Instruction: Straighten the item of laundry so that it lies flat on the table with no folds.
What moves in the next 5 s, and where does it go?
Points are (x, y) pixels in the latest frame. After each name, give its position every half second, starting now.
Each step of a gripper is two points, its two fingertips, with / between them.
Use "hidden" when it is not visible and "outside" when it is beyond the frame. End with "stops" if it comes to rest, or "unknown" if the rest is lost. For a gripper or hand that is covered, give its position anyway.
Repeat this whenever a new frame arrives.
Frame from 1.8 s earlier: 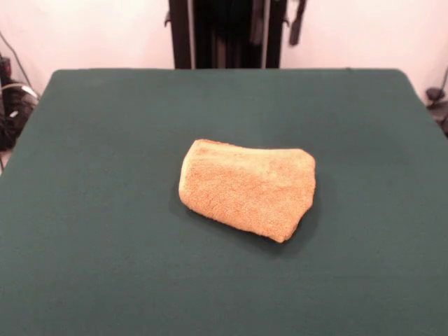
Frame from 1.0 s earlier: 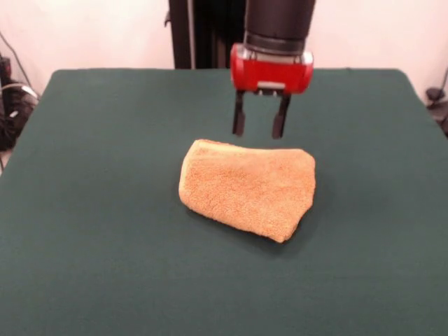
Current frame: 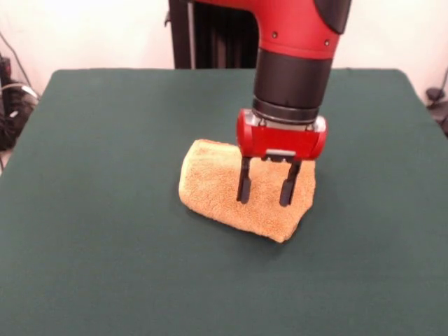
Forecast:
orange towel: (249, 186) (249, 188) (250, 190) (251, 191) (251, 191) (252, 192) (249, 195) (251, 197) (251, 199) stops
gripper: (280, 206)/(250, 203) (278, 222)/(249, 219) (280, 229)/(251, 226) (281, 229)/(268, 228) (278, 228)/(278, 228) (283, 227)/(283, 227) (270, 241)/(241, 235) (269, 253)/(239, 248) (265, 257)/(265, 257) (264, 258)/(264, 258) (271, 259)/(256, 256)

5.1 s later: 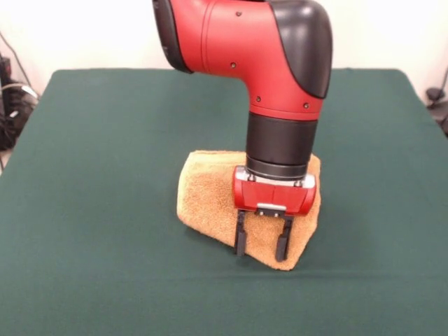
orange towel: (251, 202) (251, 202) (253, 203) (262, 198) (279, 182) (287, 176) (288, 176) (288, 176) (292, 162) (298, 131) (306, 165)
gripper: (271, 258)/(257, 257) (278, 260)/(248, 255) (278, 262)/(247, 258) (292, 252)/(262, 247) (321, 223)/(292, 219) (326, 217)/(297, 214) (313, 216)/(313, 216) (313, 215)/(313, 215) (320, 198)/(320, 198) (339, 108)/(339, 108) (344, 53)/(344, 53)

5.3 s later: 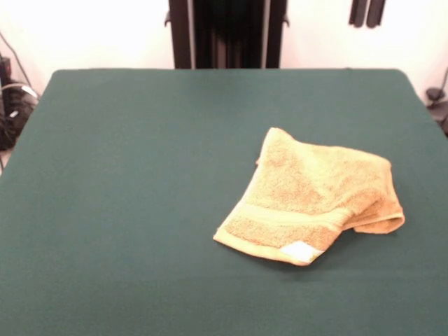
gripper: (367, 27)/(367, 27) outside (328, 61)/(328, 61) (270, 161)/(270, 161) (273, 200)/(239, 193) (276, 205)/(243, 198) (272, 237)/(239, 230) (274, 256)/(243, 250) (275, 258)/(245, 252) (267, 238)/(235, 231) (247, 224)/(214, 218)

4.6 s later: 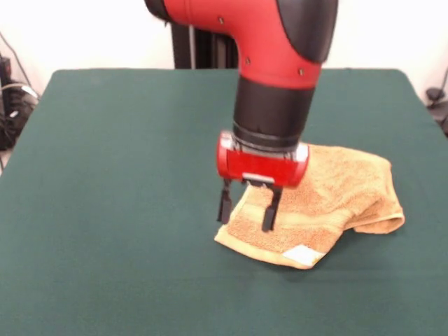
orange towel: (311, 197) (311, 197) (311, 197) (311, 197) (311, 197) (311, 198) (311, 198) (312, 198) (313, 199) (311, 197) (294, 195)
gripper: (263, 229)/(230, 223) (247, 226)/(214, 220) (259, 231)/(227, 226) (268, 227)/(237, 223) (275, 239)/(245, 235) (276, 253)/(246, 249) (276, 253)/(246, 249) (259, 252)/(259, 252) (259, 252)/(259, 252) (257, 242)/(257, 242) (210, 202)/(210, 202)

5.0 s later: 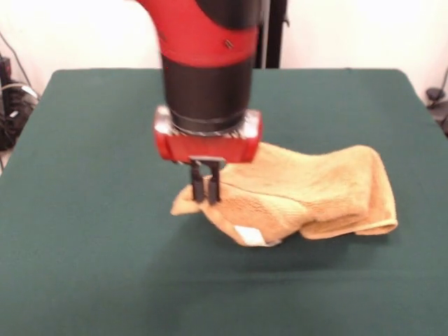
orange towel: (294, 195) (237, 245) (215, 275) (216, 281) stops
gripper: (203, 199)/(203, 199) (137, 179)/(137, 179) (93, 199)/(93, 199) (139, 218)/(75, 219) (157, 231)/(97, 233) (200, 230)/(145, 233) (230, 223)/(179, 227) (240, 222)/(194, 226) (264, 219)/(223, 222) (322, 204)/(284, 205) (362, 214)/(323, 214)

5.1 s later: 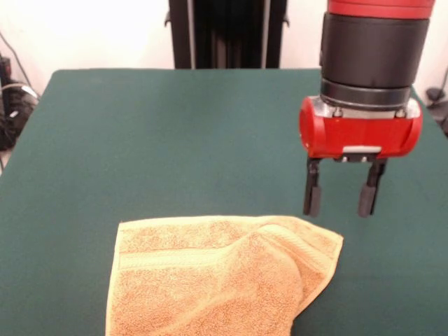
gripper: (356, 207)/(317, 207) (353, 226)/(313, 225) (328, 251)/(291, 249) (328, 259)/(291, 258) (322, 281)/(287, 279) (337, 255)/(304, 253) (352, 194)/(322, 193) (326, 210)/(296, 208) (302, 231)/(273, 228) (303, 230)/(274, 228) (288, 233)/(286, 232)

